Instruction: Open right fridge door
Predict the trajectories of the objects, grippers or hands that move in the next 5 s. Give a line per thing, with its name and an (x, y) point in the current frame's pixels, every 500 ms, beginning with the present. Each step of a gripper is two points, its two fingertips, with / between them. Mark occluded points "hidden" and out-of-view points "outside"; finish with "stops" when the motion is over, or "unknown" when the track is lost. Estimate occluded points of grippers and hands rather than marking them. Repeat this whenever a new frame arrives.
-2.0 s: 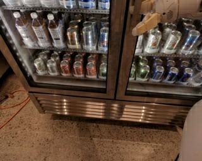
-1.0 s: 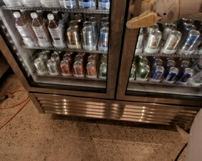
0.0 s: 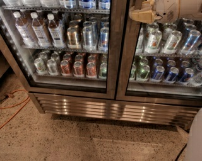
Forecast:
steel-framed glass fridge door: (163, 52) (162, 52) (162, 52) (157, 50) (155, 50) (156, 50) (156, 50) stops
robot gripper: (130, 15)/(130, 10) (130, 15)/(130, 11) (130, 16)/(130, 12) (129, 17)/(130, 13) (142, 13)/(142, 10) (164, 10)/(165, 8) (169, 12)/(170, 9) (165, 16)/(166, 13) (163, 19)/(163, 16) (156, 30)/(157, 27) (148, 38)/(148, 34)

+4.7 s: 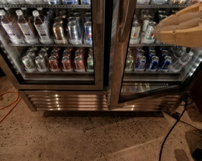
robot gripper: (154, 34)/(155, 31) (145, 39)/(145, 36) (122, 43)/(122, 40) (101, 50)/(102, 48) (88, 62)/(88, 59) (82, 73)/(82, 71) (78, 79)/(78, 77) (75, 83)/(76, 81) (68, 90)/(68, 88) (62, 84)/(63, 82) (65, 77)/(66, 75)

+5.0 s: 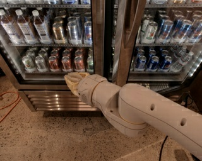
steel-framed glass fridge door: (159, 53) (159, 54) (160, 54) (160, 54) (160, 54) (161, 55) (161, 55) (161, 55) (162, 56) stops
robot gripper: (65, 77)/(66, 75) (66, 76)/(68, 75) (68, 76)/(69, 74) (69, 75)/(71, 74) (72, 75)/(74, 73) (81, 71)/(83, 70) (91, 68)/(92, 67) (95, 64)/(97, 64) (99, 62)/(101, 62) (104, 65)/(106, 65) (108, 69)/(109, 69)

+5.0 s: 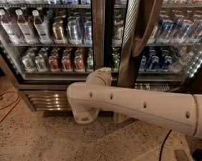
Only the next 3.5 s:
steel-framed glass fridge door: (163, 57) (164, 57) (164, 57) (165, 57) (166, 58) (168, 59) stops
robot gripper: (108, 69)/(109, 69) (109, 74)/(110, 73) (110, 79)/(111, 78) (114, 82)/(114, 82) (120, 83)/(121, 82) (123, 84)/(123, 83) (121, 81)/(121, 80) (119, 79)/(119, 78)

